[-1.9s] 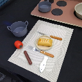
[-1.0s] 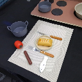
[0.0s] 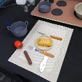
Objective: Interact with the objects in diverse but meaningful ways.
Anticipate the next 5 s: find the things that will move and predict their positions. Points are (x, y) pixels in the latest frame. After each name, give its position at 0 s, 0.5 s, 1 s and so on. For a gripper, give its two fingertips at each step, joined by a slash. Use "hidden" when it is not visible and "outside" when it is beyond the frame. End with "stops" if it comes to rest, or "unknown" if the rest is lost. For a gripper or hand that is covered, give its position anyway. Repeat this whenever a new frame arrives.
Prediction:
large gray two-handled pot: (19, 29) (19, 29) (19, 29) (19, 29) (19, 29) (19, 29) (19, 29) (19, 29) (20, 28) (20, 27) (22, 26)
gripper: (27, 8)/(33, 2) (27, 12)/(33, 6) (26, 17)/(32, 11) (25, 18)/(30, 12) (23, 19)/(28, 13) (22, 22)/(27, 16) (22, 23)/(27, 17) (23, 23)/(26, 18) (24, 21)/(25, 20) (24, 21)/(24, 21) (26, 18)/(26, 18)

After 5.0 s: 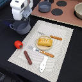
large gray two-handled pot: (22, 26) (24, 19) (32, 15) (39, 11) (46, 6) (51, 3) (54, 3) (57, 4) (57, 7) (57, 8) (57, 8)
gripper: (26, 18)/(26, 18) (28, 11)/(28, 11) (35, 6)/(35, 6) (42, 1)/(42, 1) outside outside outside outside outside outside outside

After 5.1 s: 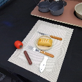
gripper: outside (60, 0)/outside (63, 1)/outside outside outside (64, 7)/(68, 0) (59, 16)/(65, 9) (51, 27)/(59, 20) (46, 36)/(53, 28) (45, 39)/(50, 30) (45, 41)/(48, 33)

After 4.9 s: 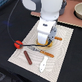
yellow toy pastry: (45, 42) (45, 42) (45, 42) (45, 42) (45, 43) (47, 42) (53, 36) (52, 30) (49, 28) (47, 26) (47, 26)
gripper: (45, 41)/(49, 32) (44, 42)/(48, 34) (43, 44)/(47, 35) (43, 45)/(47, 37) (43, 44)/(46, 37) (44, 43)/(46, 38) (52, 37)/(54, 31) (51, 32)/(52, 26) (48, 30)/(49, 25) (47, 28)/(47, 23) (47, 26)/(47, 20)

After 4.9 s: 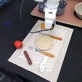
gripper: (47, 25)/(47, 21) (49, 25)/(49, 17) (47, 24)/(48, 17) (38, 26)/(41, 19) (31, 30)/(35, 23) (23, 36)/(30, 29) (17, 41)/(26, 33) (15, 45)/(24, 37) (15, 47)/(24, 40) (15, 49)/(24, 42) (15, 49)/(23, 43)

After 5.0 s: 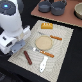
red toy tomato: hidden (19, 44) (24, 35) (29, 23) (35, 9) hidden hidden hidden hidden hidden hidden
gripper: (15, 49)/(23, 43) (17, 48)/(23, 44) (21, 42)/(27, 37) (26, 27)/(31, 22) (33, 13)/(37, 9) (41, 2)/outside outside outside outside outside outside

